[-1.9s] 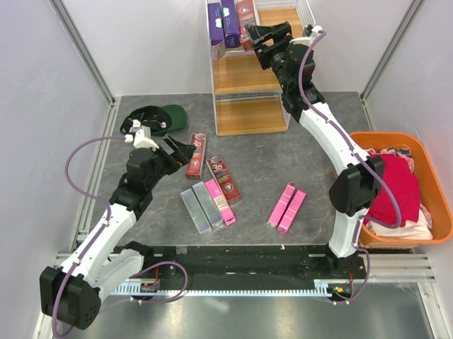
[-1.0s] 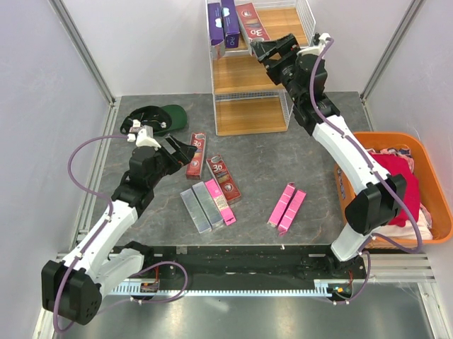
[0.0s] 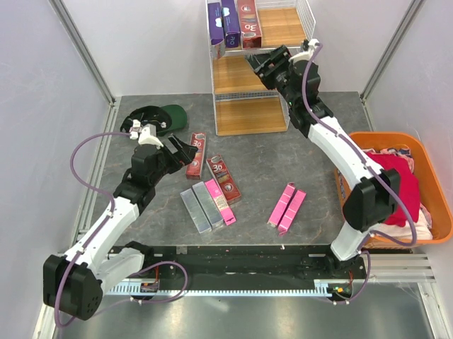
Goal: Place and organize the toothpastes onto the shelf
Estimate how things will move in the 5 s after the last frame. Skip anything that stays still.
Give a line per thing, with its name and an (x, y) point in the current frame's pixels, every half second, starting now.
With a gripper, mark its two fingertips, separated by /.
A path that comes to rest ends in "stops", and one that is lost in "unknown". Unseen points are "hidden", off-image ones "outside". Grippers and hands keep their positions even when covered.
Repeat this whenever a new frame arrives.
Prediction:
red toothpaste box: (196, 155) (196, 155) (196, 155) (197, 155) (198, 155) (199, 144) (201, 136) (202, 132) (206, 130) (208, 135) (215, 135)
robot's left gripper: (179, 157)/(196, 148) (181, 159)/(200, 152) (181, 169)/(201, 162) (187, 172)/(205, 167) (195, 168)/(205, 166) (197, 155)/(207, 151) (203, 155)/(208, 149) (205, 153)/(210, 148) (210, 151)/(212, 145) (213, 156)/(214, 147) (211, 155)/(212, 143)
robot's right gripper: (247, 57)/(254, 66) (263, 98)/(274, 106) (259, 141)/(272, 148) (258, 145)/(271, 152) (256, 149)/(269, 155) (239, 159)/(254, 161) (209, 173)/(225, 169) (199, 167)/(218, 162) (201, 159)/(218, 155) (209, 158)/(219, 157) (216, 155)/(226, 154)

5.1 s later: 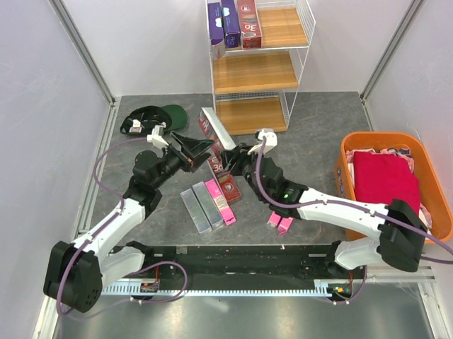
red toothpaste box: (218, 134) (241, 116) (236, 106) (240, 66) (258, 29) (274, 20) (270, 22) (270, 22) stops
robot's left gripper: (209, 152)/(213, 141) (196, 153)/(206, 142) (195, 154)/(206, 143) (194, 155)/(206, 144) (194, 155)/(206, 144) (195, 156)/(207, 145) (196, 157)/(208, 145) (196, 156)/(208, 145) (197, 157)/(209, 146) stops
robot's right gripper: (221, 150)/(231, 150) (254, 128)/(259, 132) (254, 123)/(253, 128) (262, 83)/(261, 87) (273, 49)/(274, 55) (277, 32)/(279, 40) (272, 35)/(275, 44) (265, 26)/(270, 43) (265, 45)/(272, 62) (273, 58)/(282, 73) (258, 113)/(274, 121)

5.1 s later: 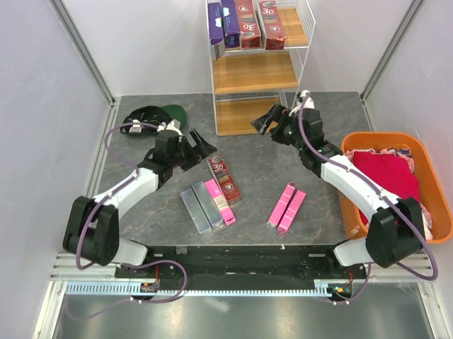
red toothpaste box: (224, 179) (228, 179) (228, 180) (225, 181) (217, 182) (215, 177) (216, 176) (216, 174) (216, 173) (220, 168) (237, 147)
pink toothpaste box: (220, 202) (220, 202) (220, 203) (217, 204) (212, 207) stops
silver toothpaste box: (208, 206) (208, 206) (208, 206) (205, 207) (199, 208) stops
silver toothpaste box: (195, 211) (195, 211) (195, 211) (192, 212) (186, 213) stops
robot's left gripper: (200, 160)/(216, 149) (216, 166)/(235, 159) (219, 167)/(234, 164) (217, 169)/(229, 167) (205, 171)/(211, 164) (211, 166)/(212, 158) (212, 165)/(213, 156) (211, 163)/(211, 155) (211, 163)/(212, 154) (212, 165)/(213, 151) (200, 157)/(207, 145)
robot's right gripper: (253, 123)/(270, 130) (253, 144)/(271, 149) (254, 146)/(273, 151) (256, 144)/(274, 149) (247, 149)/(266, 152) (223, 184)/(243, 181) (217, 199)/(232, 195) (218, 195)/(229, 192) (217, 193)/(226, 191) (219, 189)/(228, 187) (239, 164)/(248, 166)

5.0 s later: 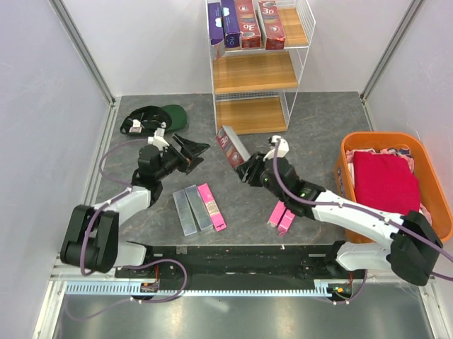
red toothpaste box: (234, 150) (253, 118) (264, 84) (273, 49) (285, 28) (294, 22) (293, 25) stops
robot's left gripper: (203, 158)/(208, 146) (192, 158)/(201, 147) (192, 161)/(202, 149) (193, 163)/(202, 150) (192, 162)/(202, 150) (193, 164)/(204, 152) (193, 164)/(204, 152) (194, 165)/(204, 152) (194, 164)/(205, 152) (204, 159)/(218, 149) (240, 157)/(257, 156)
robot's right gripper: (235, 168)/(244, 169) (264, 137)/(269, 140) (270, 119)/(273, 121) (279, 68)/(281, 72) (288, 49)/(290, 55) (292, 45)/(293, 52) (290, 42)/(290, 50) (288, 34)/(289, 53) (296, 48)/(298, 65) (288, 90)/(296, 104) (281, 137)/(294, 149)

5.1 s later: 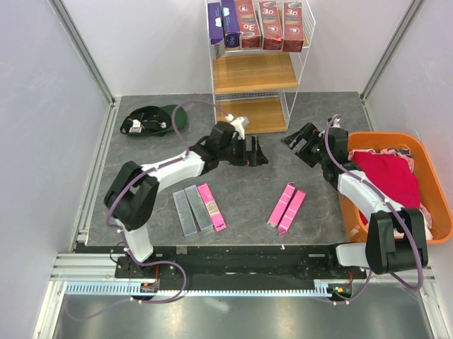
pink toothpaste box: (281, 205) (281, 205) (281, 205) (277, 202) (268, 198) (250, 193) (229, 187) (218, 181) (214, 188) (210, 186) (210, 184)
robot's left gripper: (250, 161)/(267, 162) (273, 176)/(288, 183) (281, 187)/(296, 198) (281, 185)/(291, 192) (276, 182)/(282, 186) (259, 177)/(265, 181) (238, 164)/(244, 165) (215, 160)/(217, 158) (207, 175)/(208, 170) (203, 171)/(204, 167) (203, 169)/(203, 164)
robot's right gripper: (283, 140)/(296, 152) (296, 143)/(308, 157) (297, 143)/(309, 156) (298, 141)/(309, 155) (298, 142)/(309, 155) (297, 144)/(308, 158) (287, 146)/(299, 158) (259, 156)/(272, 163) (234, 185)/(245, 188) (216, 203)/(224, 209) (214, 200)/(217, 204)

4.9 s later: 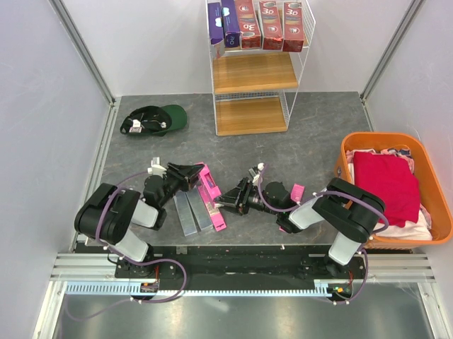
pink toothpaste box: (210, 184) (210, 180) (214, 171) (224, 155) (233, 136) (230, 110) (225, 82) (221, 74) stops
robot's left gripper: (203, 169)/(203, 164) (202, 167)/(201, 162) (201, 158)/(201, 148) (184, 150)/(193, 141) (177, 156)/(195, 146) (175, 158)/(194, 148) (172, 158)/(191, 148) (170, 157)/(190, 147) (170, 157)/(190, 147) (173, 158)/(193, 149) (183, 160)/(203, 152)
robot's right gripper: (214, 200)/(217, 205) (215, 199)/(217, 202) (218, 192)/(221, 194) (231, 175)/(235, 178) (237, 155)/(241, 157) (231, 128)/(234, 131) (225, 98)/(227, 102) (220, 90)/(223, 96) (220, 90)/(226, 103) (225, 95)/(231, 107) (234, 119)/(242, 130)

